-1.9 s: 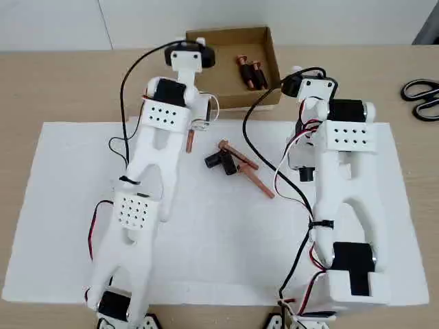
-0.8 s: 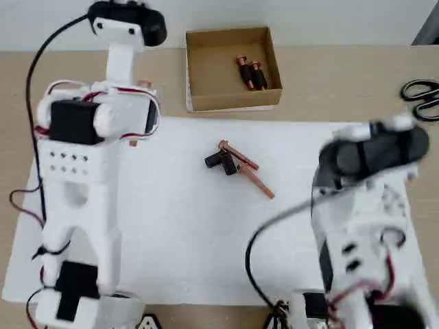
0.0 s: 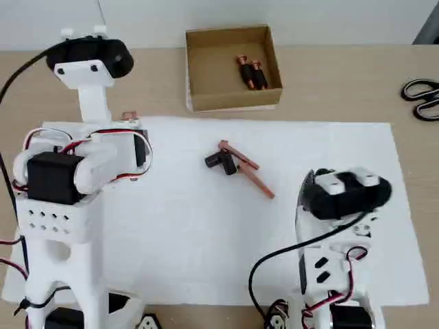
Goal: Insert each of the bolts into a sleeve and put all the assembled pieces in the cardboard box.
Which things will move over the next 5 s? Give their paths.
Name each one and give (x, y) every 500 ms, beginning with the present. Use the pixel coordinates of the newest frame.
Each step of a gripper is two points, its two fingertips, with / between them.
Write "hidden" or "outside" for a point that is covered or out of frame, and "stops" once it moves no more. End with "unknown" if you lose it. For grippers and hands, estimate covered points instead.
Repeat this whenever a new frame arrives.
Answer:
copper bolt: (131, 145) (174, 150) (202, 110) (166, 127) (198, 131) (217, 145) (224, 152) (228, 158) (232, 163) (236, 165) (240, 167)
black sleeve: (324, 179) (289, 175) (261, 183) (261, 183) (243, 191) (239, 194) (236, 196) (236, 197) (237, 197) (241, 197) (245, 196)
left gripper: (125, 133)/(136, 132) (169, 137)/(180, 138) (197, 97)/(209, 98) (159, 115)/(174, 117) (192, 121)/(207, 121) (211, 136)/(225, 137) (219, 143)/(232, 145) (222, 149)/(236, 151) (226, 154)/(239, 156) (230, 157)/(244, 159) (234, 159)/(248, 161)
right gripper: (312, 171)/(333, 171) (276, 169)/(297, 167) (250, 179)/(270, 175) (249, 179)/(269, 175) (231, 188)/(251, 184) (228, 191)/(247, 186) (225, 194)/(245, 189) (225, 195)/(245, 189) (226, 195)/(245, 190) (230, 195)/(249, 189) (234, 194)/(254, 188)

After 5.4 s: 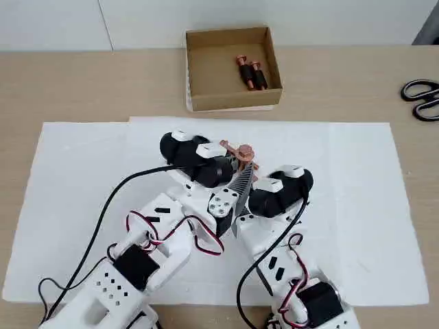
copper bolt: (244, 168) (242, 172) (241, 176) (239, 182) (238, 192) (243, 195) (263, 181) (291, 135) (270, 97) (248, 58) hidden
black sleeve: (248, 195) (246, 196) (244, 196) (242, 197) (240, 197) (244, 196) (264, 182) (296, 143) hidden hidden hidden
left gripper: (237, 161)/(251, 163) (236, 165)/(250, 167) (234, 169)/(248, 171) (232, 174)/(247, 178) (227, 175)/(248, 189) (199, 164)/(230, 184) (95, 152)/(129, 148) (21, 203)/(36, 195) outside outside outside
right gripper: (237, 193)/(257, 188) (236, 194)/(256, 188) (234, 194)/(254, 189) (232, 195)/(251, 189) (231, 195)/(251, 189) (234, 192)/(254, 187) (253, 171)/(274, 168) (278, 120)/(301, 117) (260, 90)/(279, 88) (241, 61)/(256, 58) (231, 80)/(246, 76)

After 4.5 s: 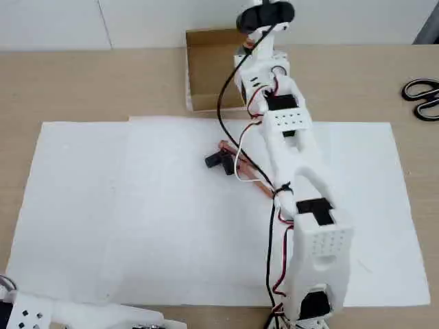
copper bolt: (248, 58) hidden hidden hidden hidden hidden hidden (237, 78) stops
left gripper: outside outside outside outside outside (47, 224)/(60, 226) (50, 215)/(63, 217) (54, 207)/(67, 207) stops
right gripper: (241, 61)/(256, 58) (231, 80)/(246, 76) (228, 73)/(251, 69) (234, 96)/(256, 91) (240, 118)/(261, 114) (239, 136)/(259, 131) (227, 146)/(247, 141) (215, 157)/(236, 150) (214, 161)/(234, 154) (216, 163)/(236, 156) (218, 165)/(236, 158)

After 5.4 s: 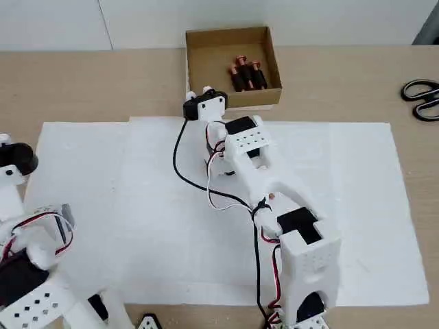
black sleeve: (228, 162) (229, 165) (240, 163) (260, 172) (280, 180) (287, 184) (286, 183) (289, 178) (293, 170) (298, 162) hidden
left gripper: (55, 204)/(67, 205) (55, 204)/(67, 205) (55, 204)/(67, 205) (55, 204)/(67, 205) (55, 204)/(67, 205) (55, 204)/(67, 205) (55, 204)/(67, 205) (57, 203)/(70, 203) (59, 200)/(74, 199) (62, 197)/(78, 195) (98, 188)/(115, 187)
right gripper: (219, 165)/(235, 160) (222, 167)/(237, 162) (232, 165)/(248, 160) (252, 173)/(268, 169) (272, 182)/(288, 179) (280, 185)/(296, 182) (279, 185)/(295, 182) (281, 179)/(297, 177) (285, 171)/(302, 169) (290, 162)/(306, 161) (297, 158)/(314, 157)

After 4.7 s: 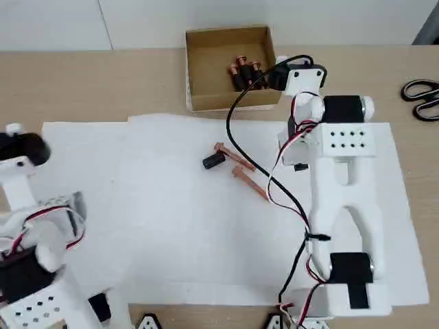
black sleeve: (300, 159) hidden hidden hidden hidden (327, 158) stops
left gripper: (63, 196)/(80, 193) (121, 183)/(139, 183) (180, 170)/(198, 172) (227, 162)/(246, 164) (231, 171)/(249, 169) (233, 172)/(251, 167) (233, 172)/(249, 170) (232, 168)/(251, 170) (227, 151)/(247, 149) (235, 175)/(259, 167) (236, 181)/(258, 173)
right gripper: (292, 159)/(308, 158) (301, 157)/(318, 156) (311, 154)/(329, 154) (319, 152)/(337, 153) (319, 153)/(337, 154) (318, 156)/(335, 158) stops

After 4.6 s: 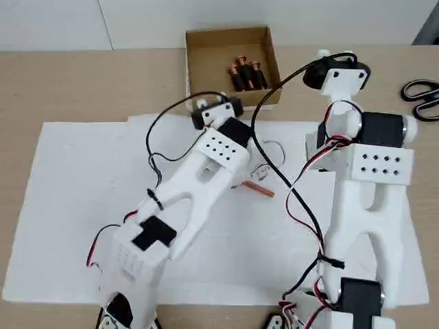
black sleeve: (327, 158) (327, 158) (327, 158) (327, 158) (327, 158) (327, 158) (327, 158) (327, 158) (323, 157) (330, 146) (338, 157)
copper bolt: (251, 184) (251, 184) (251, 184) (249, 186) (246, 189) (206, 187) (182, 194) (181, 196) (182, 187) (182, 170) (163, 162)
left gripper: (236, 180)/(261, 171) (236, 182)/(257, 173) (236, 184)/(253, 175) (237, 182)/(250, 175) (239, 179)/(248, 175) (205, 176)/(213, 179) (183, 184)/(192, 188) (181, 185)/(190, 189) (182, 179)/(191, 183) (182, 160)/(191, 164) (162, 150)/(171, 152)
right gripper: (318, 156)/(335, 158) (318, 156)/(335, 158) (318, 156)/(335, 158) (318, 156)/(335, 158) (318, 156)/(335, 158) (318, 156)/(335, 158) (318, 156)/(335, 158) (318, 156)/(335, 158) (314, 155)/(332, 157) (320, 145)/(339, 145) (327, 155)/(348, 155)

